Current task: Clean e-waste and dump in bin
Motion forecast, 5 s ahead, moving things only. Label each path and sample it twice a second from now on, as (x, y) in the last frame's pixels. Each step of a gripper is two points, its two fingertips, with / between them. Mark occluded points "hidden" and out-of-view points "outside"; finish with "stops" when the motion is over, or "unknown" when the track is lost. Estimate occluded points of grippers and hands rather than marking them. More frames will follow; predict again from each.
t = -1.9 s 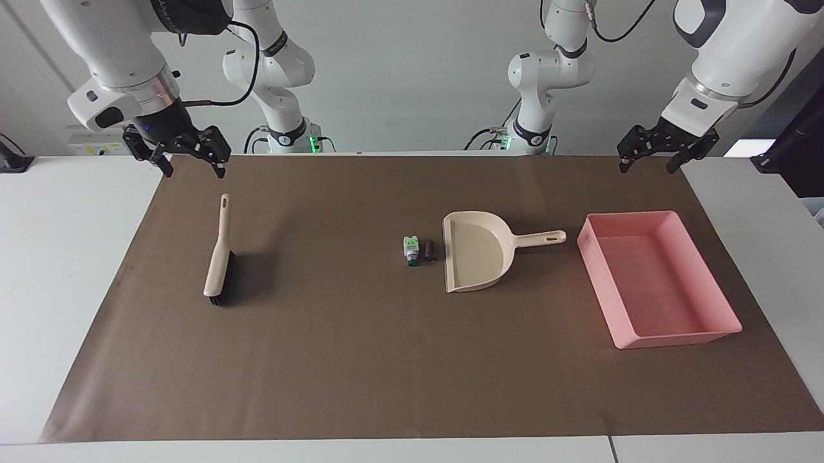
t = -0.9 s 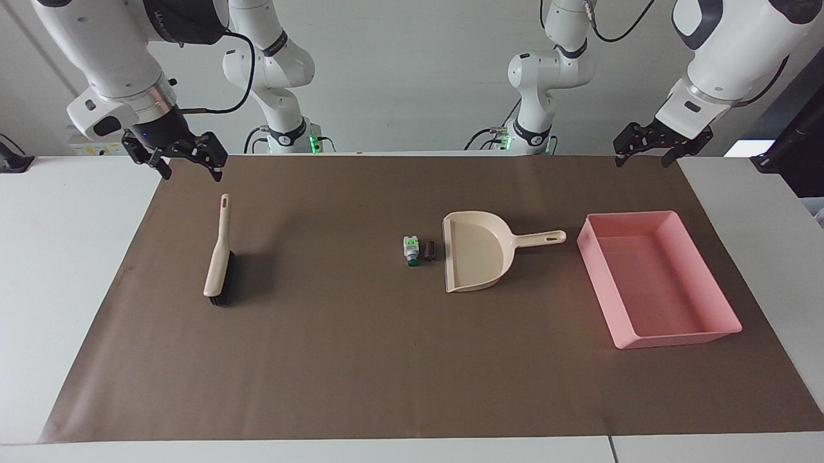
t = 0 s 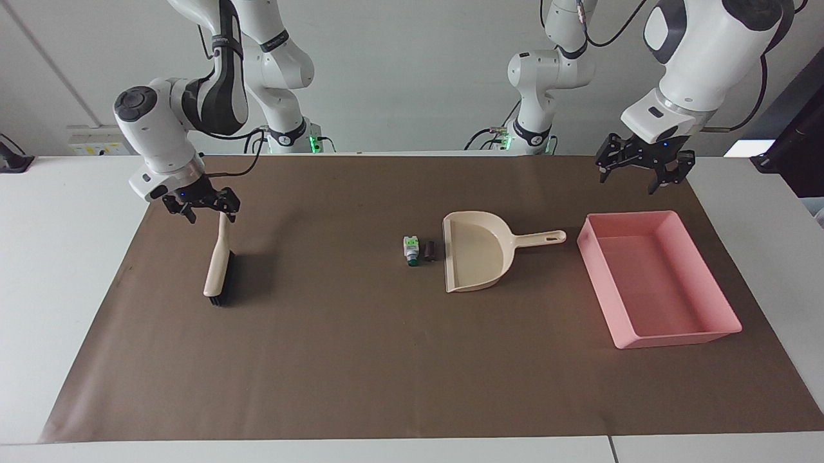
beige hand brush: (220, 257) (220, 257) (220, 257) (220, 257) (221, 258) (230, 254) (280, 236) (352, 217) (373, 221) (381, 226) (399, 231)
robot's left gripper: (608, 178)/(653, 188) (568, 195)/(605, 216) (533, 214)/(556, 241) (525, 222)/(540, 246) (525, 223)/(538, 246) (523, 231)/(535, 253) (523, 231)/(534, 253) (526, 237)/(531, 247) (539, 226)/(544, 237) (536, 232)/(539, 242) (530, 233)/(533, 244)
robot's right gripper: (194, 220)/(231, 219) (203, 224)/(238, 223) (207, 226)/(239, 224) (212, 226)/(237, 225) (221, 227)/(231, 226) (223, 223)/(232, 222) (288, 199)/(298, 200) (360, 183)/(369, 184) (366, 192)/(375, 192) (368, 199)/(376, 198) (386, 202)/(395, 201)

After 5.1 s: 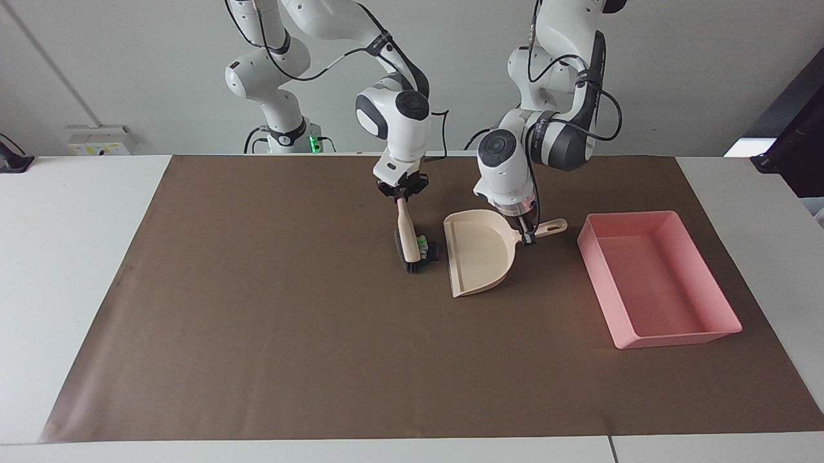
beige hand brush: (408, 232) (450, 228) (457, 226) (436, 222) (390, 218) (290, 229) (235, 249) (220, 262) stops
beige dustpan: (487, 251) (487, 251) (488, 253) (493, 258) (498, 256) (503, 246) (563, 241) (650, 241) (689, 246) (708, 253) (717, 253)
green-capped push button switch: (421, 248) (463, 243) (474, 245) (478, 252) (483, 251) (486, 240) (544, 234) (630, 234) (666, 239) (644, 265) (633, 280)
small black electronic component: (433, 251) (473, 256) (482, 259) (487, 265) (494, 265) (499, 254) (565, 250) (672, 254) (691, 256) (640, 275) hidden
robot's left gripper: (529, 233)/(532, 243) (529, 233)/(532, 244) (530, 236)/(533, 247) (536, 247)/(538, 257) (541, 246)/(545, 257) (541, 228)/(545, 239) (611, 224)/(617, 235) (707, 216)/(717, 228) (744, 214)/(754, 225) (768, 220)/(777, 231) (781, 224)/(790, 237)
robot's right gripper: (397, 202)/(405, 201) (446, 198)/(454, 197) (451, 191)/(460, 190) (432, 191)/(441, 190) (388, 181)/(397, 181) (294, 188)/(304, 189) (209, 219)/(220, 219) (214, 233)/(223, 232) (217, 234)/(226, 233) (210, 233)/(229, 232) (166, 233)/(206, 233)

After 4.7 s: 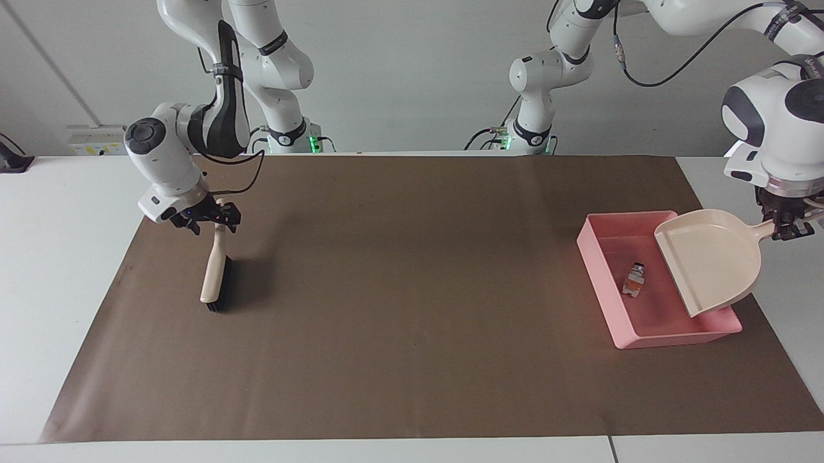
beige dustpan: (715, 257) (718, 251) (677, 236) (586, 234) (520, 245) (487, 251) (481, 251) stops
robot's left gripper: (776, 222)/(785, 234) (786, 219)/(794, 232) (739, 195)/(747, 207) (637, 210)/(641, 222) (546, 232)/(549, 243) (530, 237)/(533, 248) (524, 231)/(530, 252) (546, 209)/(575, 230) (602, 212)/(642, 220) (646, 187)/(690, 189) (647, 169)/(690, 170)
robot's right gripper: (200, 232)/(232, 231) (144, 225)/(188, 226) (136, 161)/(182, 171) (143, 158)/(189, 166) (147, 158)/(193, 166) (152, 158)/(197, 167) (158, 158)/(203, 167) (159, 158)/(203, 167) (165, 160)/(210, 166) stops

